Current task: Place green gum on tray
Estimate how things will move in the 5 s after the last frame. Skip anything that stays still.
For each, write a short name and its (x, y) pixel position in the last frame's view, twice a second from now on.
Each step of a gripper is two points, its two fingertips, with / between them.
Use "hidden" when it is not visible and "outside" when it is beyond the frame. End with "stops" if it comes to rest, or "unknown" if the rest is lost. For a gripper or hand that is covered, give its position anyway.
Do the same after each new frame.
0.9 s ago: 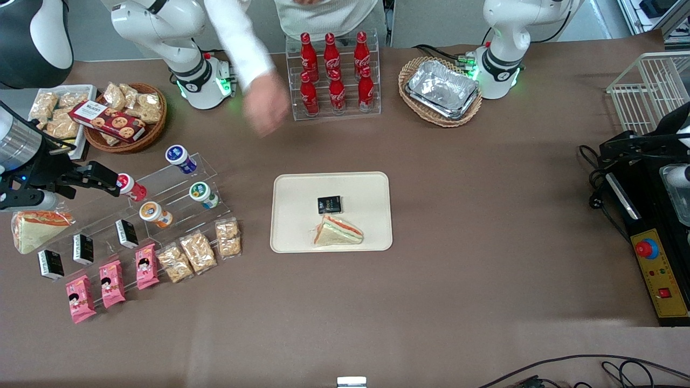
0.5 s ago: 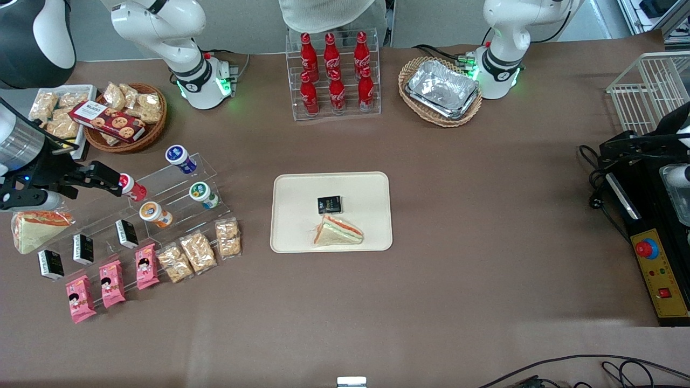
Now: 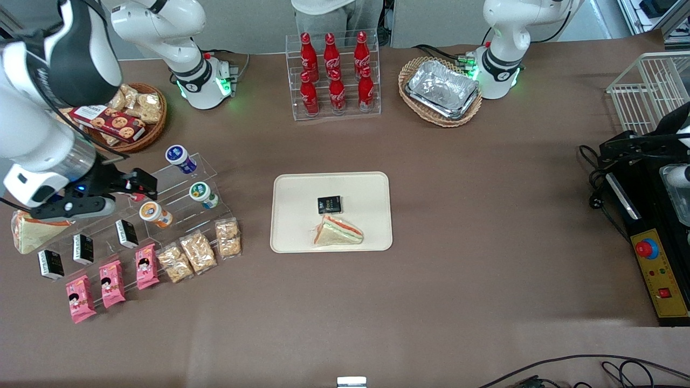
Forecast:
green gum bottle with white lid: (203, 194) (203, 194) (203, 194) (203, 194) (203, 194) (204, 195) (184, 192) (174, 186) (211, 177) (263, 183) (283, 188)
gripper: (116, 202)/(154, 196) (150, 200)/(184, 195) (182, 194)/(212, 190) (184, 195)/(214, 191) (191, 196)/(216, 193) (195, 196)/(213, 194) (176, 193)/(196, 191) (149, 183)/(173, 180) (202, 171)/(224, 172) (259, 176)/(279, 180) (272, 185)/(290, 190)

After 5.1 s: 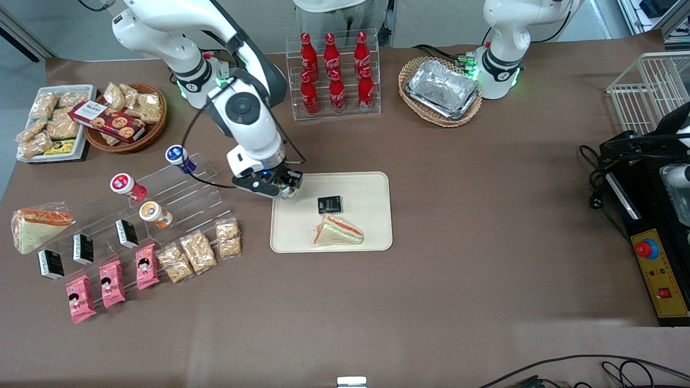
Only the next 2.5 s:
gripper: (276, 185)/(293, 190) (286, 186)/(302, 191) (283, 187)/(302, 192) (279, 186)/(304, 194) (258, 186)/(286, 193) (212, 168)/(247, 172)

